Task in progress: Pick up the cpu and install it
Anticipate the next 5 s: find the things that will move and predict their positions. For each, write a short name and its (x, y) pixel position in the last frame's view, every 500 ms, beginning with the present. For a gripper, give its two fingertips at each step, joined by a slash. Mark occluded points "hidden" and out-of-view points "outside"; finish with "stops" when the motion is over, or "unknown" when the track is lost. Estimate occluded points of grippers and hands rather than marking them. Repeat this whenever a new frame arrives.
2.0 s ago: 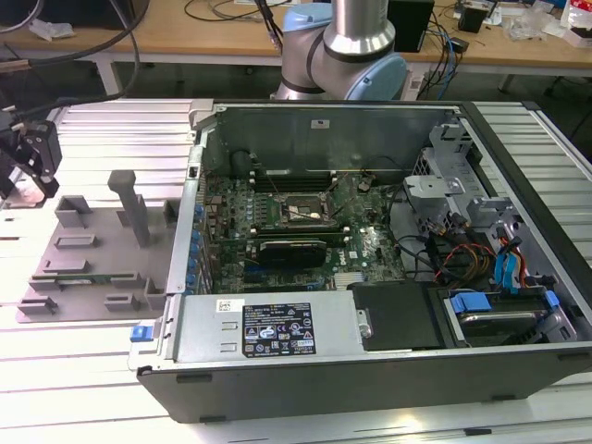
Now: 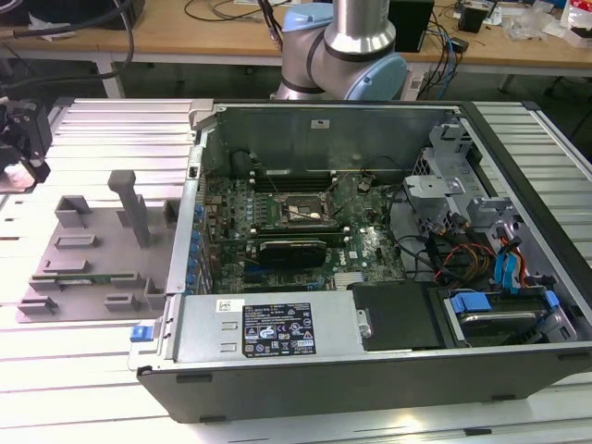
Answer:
square silver CPU chip: (12, 178) (8, 173) (4, 166) (1, 157) (0, 149) (0, 144) (2, 143) (5, 143) (8, 144) (14, 144) (25, 144)
gripper: (50, 186)/(13, 187) (47, 180)/(9, 182) (43, 174)/(4, 176) (37, 166)/outside (31, 157)/outside (29, 153)/outside (29, 153)/outside (34, 153)/outside (42, 153)/(2, 154) (50, 153)/(10, 154) (63, 152)/(23, 154)

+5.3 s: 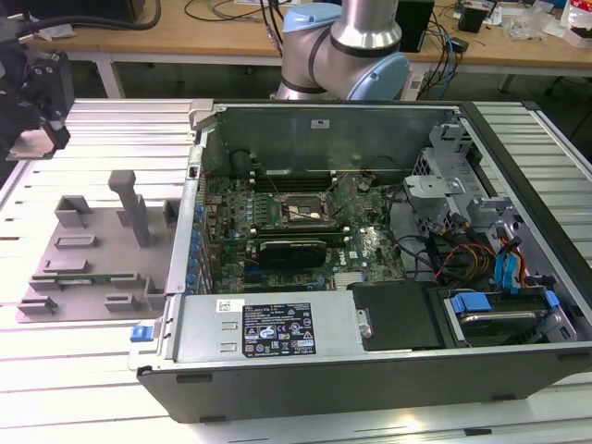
square silver CPU chip: (31, 144) (38, 144) (45, 144) (54, 144) (62, 144) (69, 144) (77, 144) (84, 144) (93, 144) (101, 144) (109, 144)
gripper: (69, 152)/(29, 154) (76, 152)/(36, 154) (82, 152)/(42, 154) (88, 152)/(48, 154) (96, 152)/(56, 153) (102, 152)/(62, 153) (109, 152)/(69, 153) (118, 151)/(78, 153) (128, 151)/(88, 153) (136, 151)/(97, 153) (140, 151)/(100, 153)

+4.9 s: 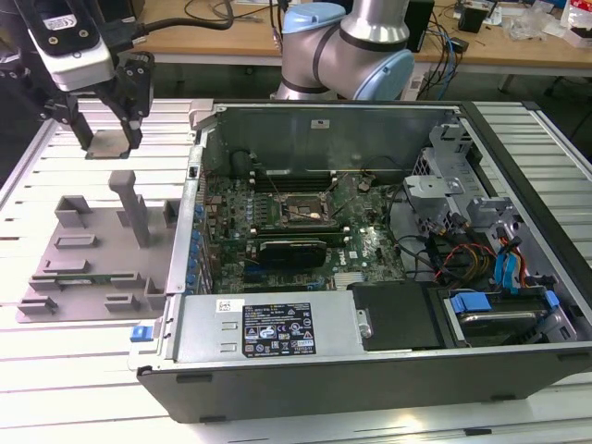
square silver CPU chip: (108, 144) (113, 144) (117, 144) (121, 144) (126, 144) (129, 144) (133, 144) (142, 144) (161, 143) (182, 143) (201, 143)
gripper: (139, 151)/(100, 153) (143, 151)/(103, 153) (148, 151)/(109, 153) (153, 151)/(114, 152) (157, 151)/(118, 152) (159, 151)/(120, 152) (160, 151)/(121, 152) (169, 151)/(130, 152) (190, 150)/(151, 152) (208, 150)/(170, 151) (228, 149)/(190, 151)

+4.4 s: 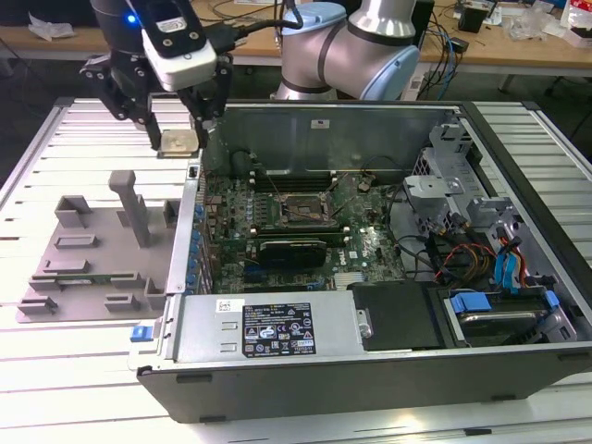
square silver CPU chip: (179, 143) (197, 143) (215, 142) (230, 142) (251, 142) (280, 142) (291, 146) (296, 150) (302, 154) (308, 158) (312, 162)
gripper: (203, 150)/(164, 151) (225, 150)/(187, 151) (238, 149)/(200, 151) (250, 149)/(212, 151) (269, 149)/(232, 150) (300, 148)/(263, 150) (323, 148)/(286, 149) (324, 155)/(289, 156) (324, 157)/(290, 159) (327, 161)/(295, 163) (326, 166)/(296, 167)

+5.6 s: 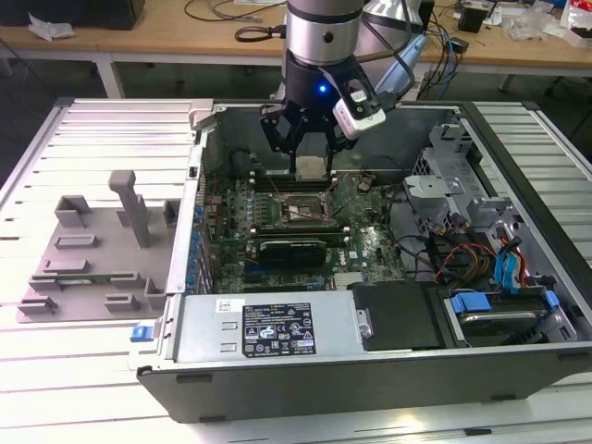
gripper: (325, 170)/(295, 172) (324, 169)/(295, 171) (324, 170)/(295, 171) (324, 170)/(295, 171) (325, 170)/(295, 171) (326, 173)/(297, 169) (326, 176)/(298, 169) (326, 178)/(300, 168) (325, 180)/(301, 167) (324, 182)/(303, 167) (323, 184)/(305, 167)

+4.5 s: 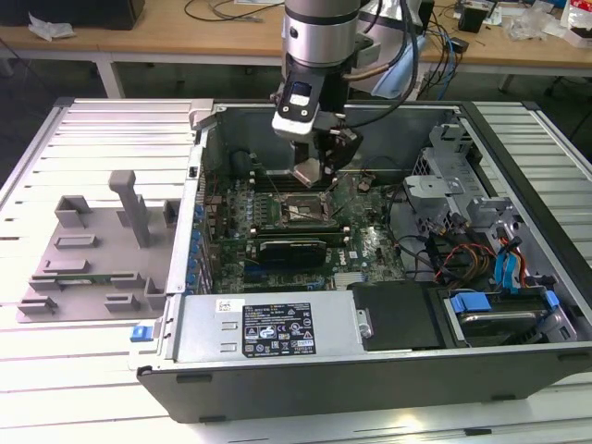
square silver CPU chip: (309, 172) (309, 172) (310, 173) (310, 173) (310, 174) (309, 178) (308, 184) (306, 192) (306, 194) stops
gripper: (324, 182)/(303, 167) (323, 184)/(305, 167) (320, 186)/(307, 167) (318, 187)/(309, 168) (316, 188)/(310, 168) (317, 192)/(310, 172) (314, 199)/(309, 179) (313, 207)/(308, 187) (312, 209)/(308, 189) stops

